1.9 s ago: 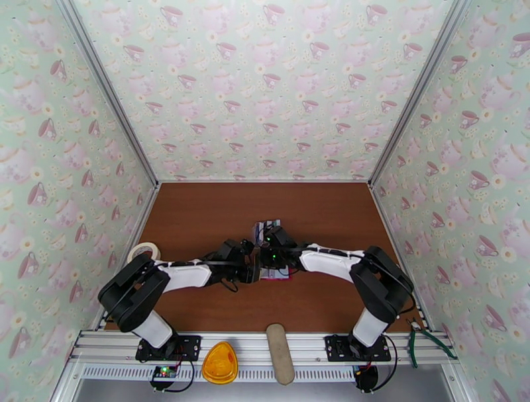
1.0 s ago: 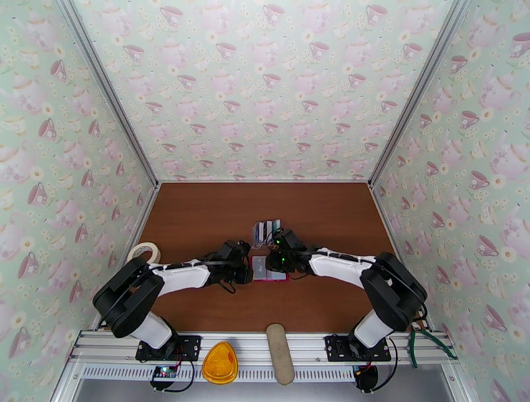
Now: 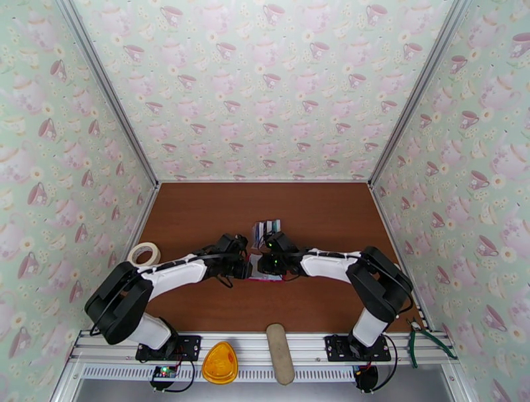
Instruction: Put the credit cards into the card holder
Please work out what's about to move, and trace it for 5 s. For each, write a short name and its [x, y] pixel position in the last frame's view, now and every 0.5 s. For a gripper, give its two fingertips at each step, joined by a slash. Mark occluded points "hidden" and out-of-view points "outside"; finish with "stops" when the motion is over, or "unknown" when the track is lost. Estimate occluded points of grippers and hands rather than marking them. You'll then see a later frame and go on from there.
left gripper: [252, 271]/[252, 265] [253, 260]/[253, 253] [254, 248]/[254, 240] [255, 240]/[255, 232] stops
right gripper: [258, 270]/[258, 263] [264, 257]/[265, 250] [271, 244]/[271, 236] [276, 235]/[276, 227] [274, 234]/[274, 226] [272, 236]/[270, 229] [272, 239]/[268, 236] stops

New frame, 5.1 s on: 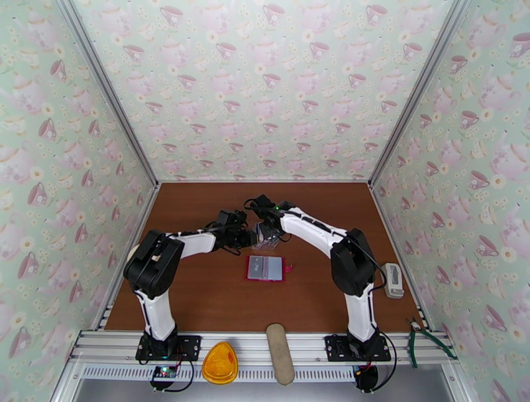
right gripper: [271, 237]/[264, 236] [272, 238]/[267, 237] [274, 239]/[268, 237] [274, 238]/[268, 236] [274, 236]/[267, 235] [274, 236]/[267, 235] [273, 236]/[267, 235] [273, 235]/[267, 234] [273, 233]/[267, 232] [273, 231]/[268, 230] [274, 228]/[270, 226]

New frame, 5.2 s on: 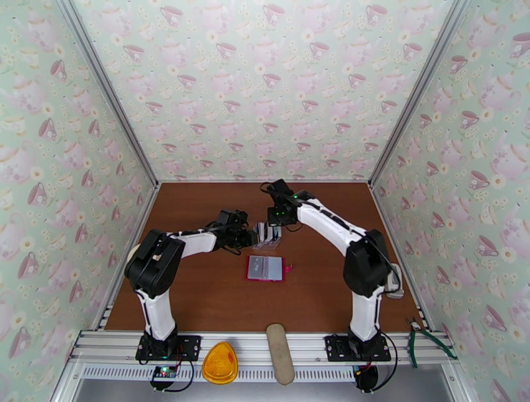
teal credit card: [277, 227] [279, 231] [274, 255] [272, 259] [270, 262] [269, 265] [268, 266] [268, 267] [266, 268] stops
left gripper: [258, 242]/[258, 234] [257, 239]/[257, 232] [251, 252]/[251, 245] [249, 260]/[249, 253] [248, 268]/[248, 261] [246, 272]/[246, 266] stops
right gripper: [274, 226]/[271, 224] [281, 232]/[280, 227] [279, 256]/[280, 251] [277, 260]/[278, 255] [275, 263]/[276, 259] [274, 266]/[275, 262] [274, 267]/[274, 263] [273, 268]/[274, 264] [271, 268]/[273, 264] [269, 268]/[271, 264] [267, 268]/[268, 264]

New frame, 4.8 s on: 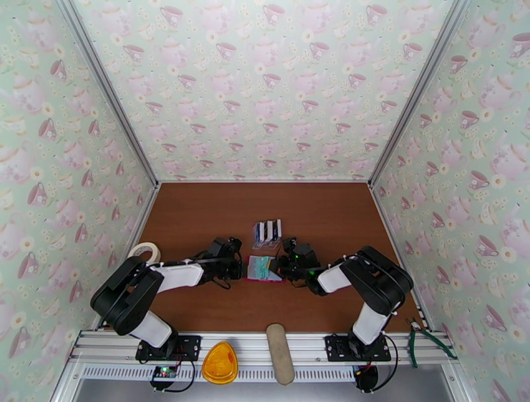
left gripper: [246, 274]/[246, 267] [247, 274]/[247, 267] [248, 275]/[248, 268] [248, 275]/[248, 268] [247, 275]/[247, 268] [248, 276]/[248, 269] [251, 278]/[251, 270] [255, 279]/[255, 272] stops
right gripper: [268, 268]/[270, 264] [265, 268]/[266, 263] [261, 269]/[262, 263] [258, 270]/[258, 264] [258, 269]/[258, 263] [264, 264]/[264, 258] [270, 260]/[270, 253] [269, 260]/[269, 254] [266, 263]/[266, 256] [263, 265]/[263, 258] [259, 268]/[259, 261]

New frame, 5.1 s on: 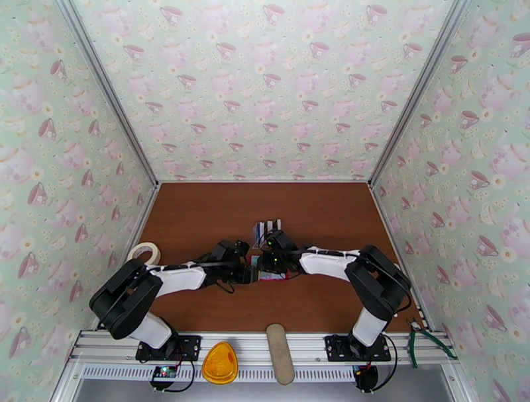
left gripper: [258, 279]/[258, 270] [257, 279]/[257, 270] [252, 278]/[252, 270] [254, 274]/[254, 266] [255, 265]/[255, 257] [256, 257]/[256, 250] [257, 249]/[257, 241] [258, 242]/[258, 235] stops
right gripper: [258, 268]/[258, 261] [257, 267]/[257, 261] [258, 259]/[259, 251] [263, 263]/[264, 257] [262, 265]/[262, 258] [266, 253]/[266, 247] [271, 241]/[270, 235] [275, 232]/[273, 225] [274, 237]/[268, 234] stops

